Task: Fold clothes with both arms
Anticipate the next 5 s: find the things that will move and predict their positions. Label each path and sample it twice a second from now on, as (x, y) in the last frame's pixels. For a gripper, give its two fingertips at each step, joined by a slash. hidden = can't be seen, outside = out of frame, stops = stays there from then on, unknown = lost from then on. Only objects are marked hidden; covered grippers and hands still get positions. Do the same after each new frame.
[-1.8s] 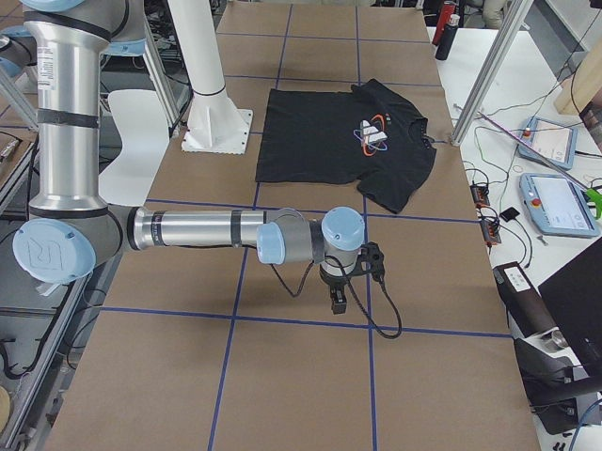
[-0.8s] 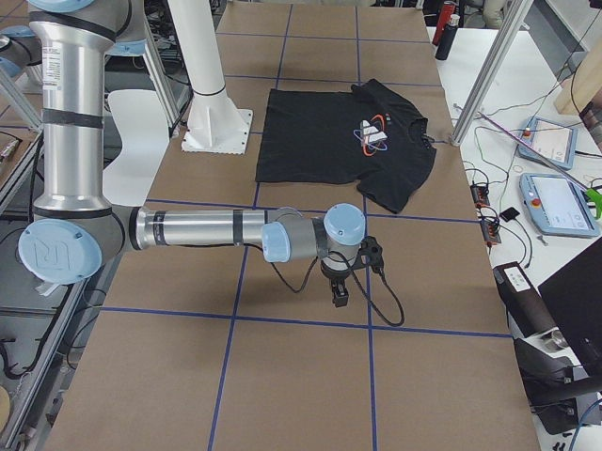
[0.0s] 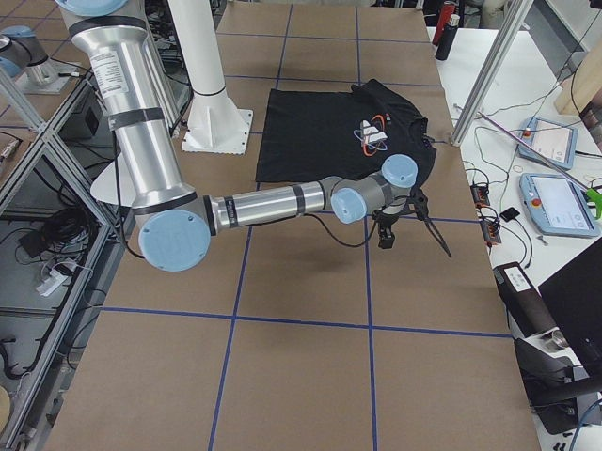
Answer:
robot's left gripper: outside outside outside outside outside outside outside outside outside (360, 2)/(355, 8) (371, 35)/(367, 41)
robot's right gripper: (385, 213)/(391, 237) (398, 199)/(404, 221) (396, 195)/(402, 215) (394, 200)/(399, 217) (393, 205)/(398, 218) (396, 208)/(397, 208) (398, 179)/(398, 179) (387, 150)/(387, 150) (387, 149)/(387, 149) (385, 144)/(385, 154) (370, 138)/(370, 158)

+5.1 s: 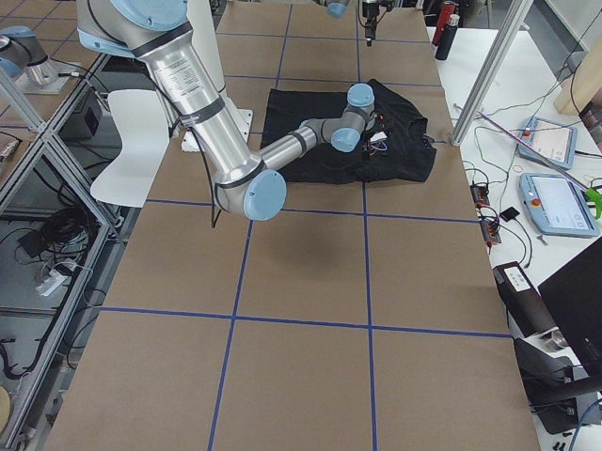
robot's left gripper: (372, 40)/(368, 46) (374, 70)/(370, 76) (375, 78)/(372, 82) (373, 81)/(371, 84) (374, 80)/(374, 80) (386, 80)/(386, 80) (385, 96)/(385, 96) (383, 102)/(383, 103) (376, 91)/(375, 96) (358, 74)/(356, 79) (348, 71)/(347, 75)
robot's right gripper: (367, 139)/(367, 159) (350, 145)/(350, 166) (348, 147)/(348, 168) (348, 147)/(349, 168) (349, 146)/(349, 167) (350, 146)/(350, 167) (350, 147)/(350, 168) (351, 148)/(351, 169) (351, 143)/(349, 164) (323, 141)/(311, 159) (275, 164)/(263, 179)

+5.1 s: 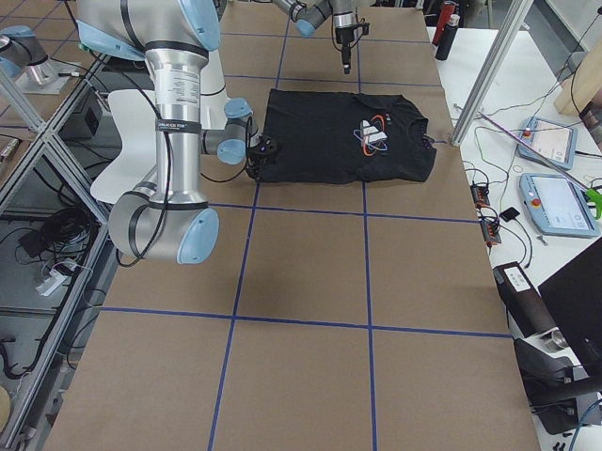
robot's left gripper: (348, 71)/(347, 75) (346, 71)/(346, 76) (345, 71)/(345, 76) (345, 71)/(345, 76) (345, 72)/(345, 76) (344, 72)/(344, 77) (332, 78)/(331, 82) (304, 76)/(305, 80) (281, 85)/(284, 91) (271, 86)/(273, 93) (268, 89)/(270, 96)
robot's right gripper: (271, 166)/(260, 181) (259, 176)/(249, 189) (259, 175)/(250, 186) (258, 176)/(251, 185) (257, 180)/(255, 182) (260, 180)/(260, 180) (254, 180)/(254, 180) (246, 178)/(246, 178) stops

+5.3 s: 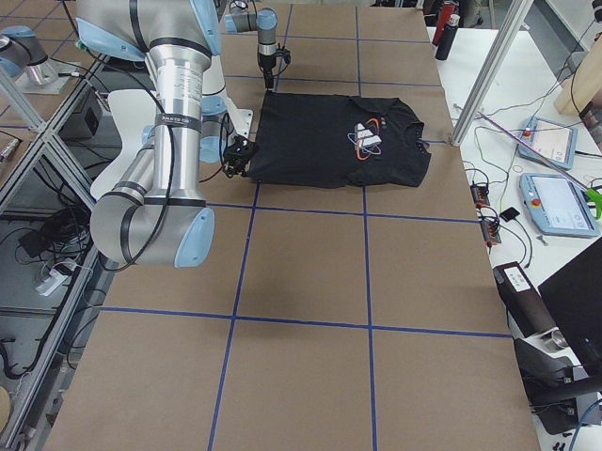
black t-shirt: (340, 141) (340, 141) (340, 141) (340, 141) (334, 139) (331, 138) (339, 139) (347, 139) (355, 139) (362, 138) (368, 137)
robot's left gripper: (267, 89)/(269, 96) (267, 90)/(269, 96) (266, 91)/(267, 95) (266, 93)/(266, 93) (265, 85)/(265, 85) (261, 75)/(261, 75) (268, 65)/(268, 65) (306, 62)/(306, 62) (336, 59)/(336, 59) (356, 62)/(356, 62) (373, 72)/(373, 72)
robot's right gripper: (244, 176)/(244, 176) (244, 176)/(244, 176) (244, 176)/(244, 176) (244, 176)/(244, 176) (243, 174)/(243, 174) (235, 169)/(235, 169) (249, 162)/(249, 162) (294, 150)/(294, 150) (329, 158)/(329, 158) (361, 161)/(361, 161) (387, 170)/(386, 170)

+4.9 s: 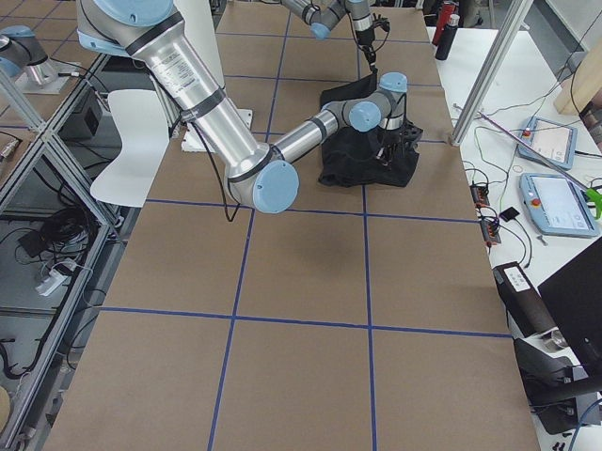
robot's left gripper: (371, 70)/(371, 70) (381, 79)/(381, 79) (384, 81)/(384, 81) (386, 79)/(388, 81) (387, 75)/(388, 78) (384, 73)/(385, 75) stops
robot's right gripper: (384, 168)/(384, 168) (391, 177)/(391, 177) (395, 176)/(395, 177) (403, 165)/(399, 171) (370, 160)/(360, 171) (335, 164)/(325, 176) (324, 167)/(315, 178) (320, 169)/(314, 178) (322, 170)/(316, 178) (324, 170)/(319, 177) (323, 172)/(322, 175)

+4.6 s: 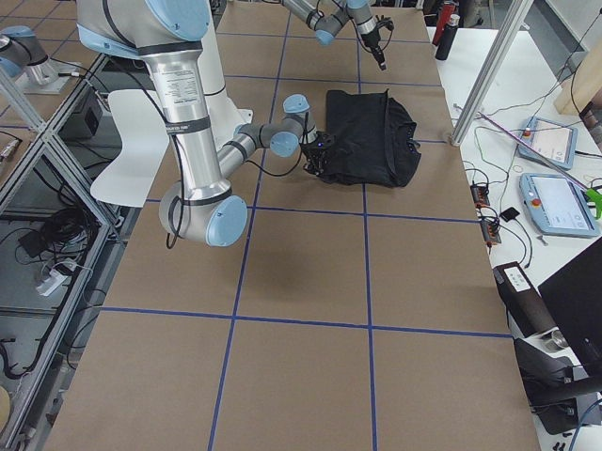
black t-shirt: (371, 139) (371, 139) (370, 139) (359, 144) (347, 149) (316, 156) (304, 159) stops
robot's left gripper: (382, 69)/(383, 71) (381, 68)/(383, 70) (381, 67)/(383, 69) (381, 66)/(383, 68) (379, 63)/(381, 64) (377, 62)/(378, 64) (362, 69)/(364, 70) (336, 83)/(339, 84) (315, 100)/(319, 102) (309, 105)/(312, 108) (313, 104)/(315, 106)
robot's right gripper: (324, 170)/(320, 177) (323, 173)/(323, 174) (324, 171)/(324, 171) (319, 171)/(319, 171) (283, 167)/(283, 167) (231, 164)/(231, 164) (226, 158)/(224, 159) (272, 141)/(257, 152) (312, 135)/(294, 150) (327, 145)/(310, 161) (328, 145)/(311, 161)

